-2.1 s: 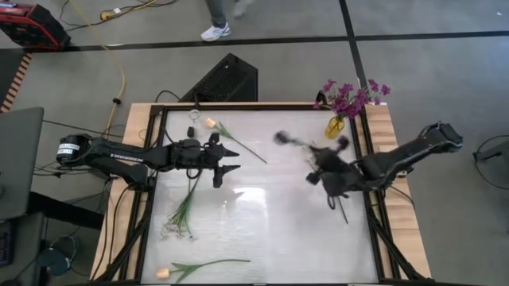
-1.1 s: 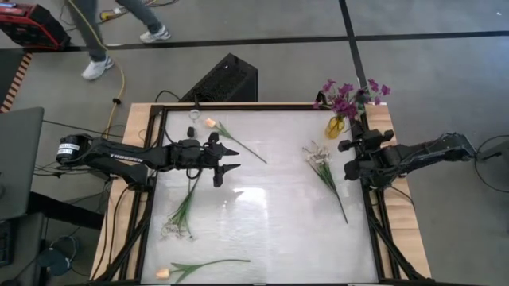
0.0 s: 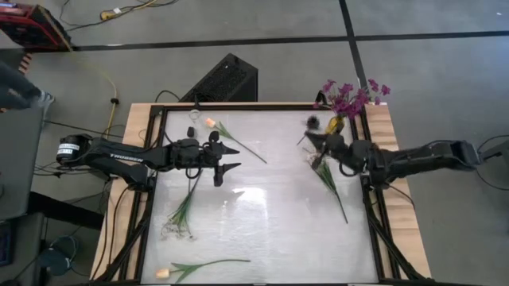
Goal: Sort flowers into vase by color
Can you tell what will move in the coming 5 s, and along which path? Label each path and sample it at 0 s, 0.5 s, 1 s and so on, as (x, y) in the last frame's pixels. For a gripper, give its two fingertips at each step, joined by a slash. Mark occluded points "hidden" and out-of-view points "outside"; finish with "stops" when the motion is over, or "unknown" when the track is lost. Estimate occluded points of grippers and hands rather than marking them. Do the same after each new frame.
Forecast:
black tulip: (309, 131) (335, 120) (356, 110) (357, 111) (354, 112) (354, 112) (350, 112) (347, 115) stops
robot's right gripper: (305, 132)/(305, 131) (335, 120)/(335, 120) (356, 113)/(356, 113) (356, 110)/(356, 110) (353, 112)/(353, 112) (351, 115)/(351, 115) (348, 117)/(348, 117) (341, 121)/(342, 120) (340, 123)/(347, 119) (336, 124)/(344, 120) (326, 142)/(333, 138)

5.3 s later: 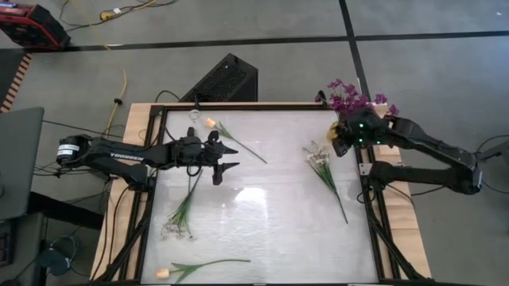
robot's left gripper: (238, 153)/(239, 163) (238, 154)/(239, 163) (237, 154)/(238, 164) (238, 156)/(239, 166) (238, 156)/(238, 166) (237, 157)/(237, 167) (234, 160)/(235, 169) (210, 170)/(214, 177) (188, 165)/(195, 170) (189, 168)/(197, 171) (189, 169)/(190, 169)
robot's right gripper: (332, 140)/(338, 136) (337, 124)/(343, 119) (331, 134)/(335, 130) (335, 142)/(338, 138) (338, 127)/(343, 122) (338, 136)/(342, 131) (333, 151)/(335, 146) (321, 179)/(321, 171) (305, 189)/(306, 182) (294, 198)/(295, 191) (293, 198)/(293, 191)

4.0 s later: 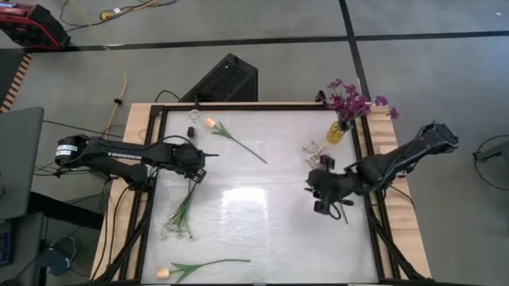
black tulip: (191, 156) (190, 156) (190, 156) (192, 156) (207, 160) (232, 171) (245, 180) (251, 180) (258, 179) (291, 158) (342, 124)
robot's left gripper: (188, 165)/(195, 170) (189, 168)/(197, 171) (189, 169)/(190, 169) (184, 163)/(185, 163) (191, 178)/(191, 178) (224, 176)/(224, 176) (240, 187)/(240, 187) (244, 186)/(244, 186) (247, 180)/(247, 180) (248, 172)/(247, 180) (248, 166)/(247, 175)
robot's right gripper: (305, 189)/(306, 182) (294, 198)/(295, 191) (293, 198)/(293, 191) (293, 201)/(294, 194) (292, 206)/(292, 199) (280, 207)/(279, 199) (252, 193)/(250, 181) (244, 192)/(243, 180) (243, 183)/(243, 181) (283, 177)/(283, 176) (325, 133)/(325, 132)

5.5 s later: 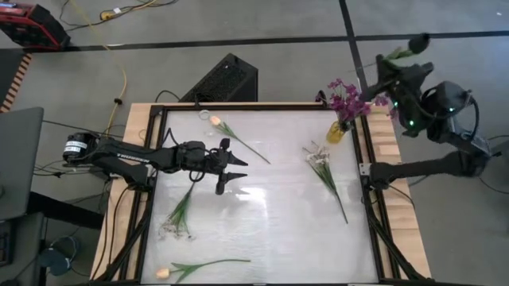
black tulip: (395, 55) (407, 32) (384, 48) (379, 62) (375, 77) (390, 75) (374, 80) (371, 83) (373, 85) (374, 86) (373, 89)
robot's right gripper: (375, 57)/(376, 57) (385, 42)/(386, 42) (376, 59)/(377, 59) (364, 79)/(364, 79) (363, 83)/(363, 83) (375, 81)/(376, 81) (365, 90)/(366, 90) (359, 91)/(359, 91) (359, 97)/(359, 97) (360, 95)/(361, 94) (358, 99)/(359, 99)

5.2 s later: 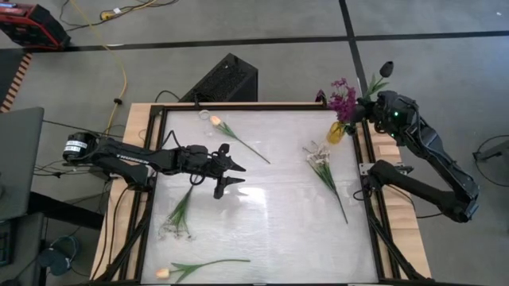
black tulip: (372, 90) (370, 91) (368, 93) (365, 94) (361, 95) (357, 97) (359, 98) (361, 99) (357, 103) (353, 107) (353, 106)
yellow glass vase: (336, 132) (336, 133) (336, 134) (336, 134) (336, 134) (336, 134) (337, 136) (338, 139) (338, 141) stops
purple flowers: (350, 106) (349, 107) (349, 109) (348, 110) (348, 110) (347, 110) (348, 111) (350, 113) (351, 114) stops
robot's right gripper: (357, 100)/(357, 100) (356, 105)/(357, 105) (355, 106)/(356, 106) (352, 107)/(353, 107) (350, 109)/(351, 109) (347, 111)/(348, 111) (349, 111)/(349, 110) (351, 109)/(351, 109) (347, 116)/(348, 116) (344, 118)/(347, 117) (348, 108)/(355, 105)

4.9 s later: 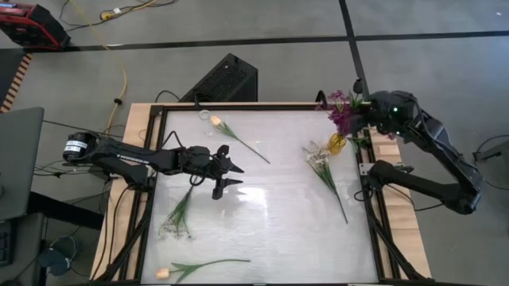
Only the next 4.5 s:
black tulip: (353, 106) (353, 106) (352, 109) (352, 113) (352, 116) stops
robot's right gripper: (348, 109)/(354, 106) (350, 102)/(353, 100) (352, 105)/(352, 105) (351, 110)/(351, 110) (350, 115)/(352, 114) (352, 115)/(361, 110) (356, 104)/(365, 98) (318, 119)/(321, 109) (306, 181)/(307, 170) (323, 214)/(330, 202)

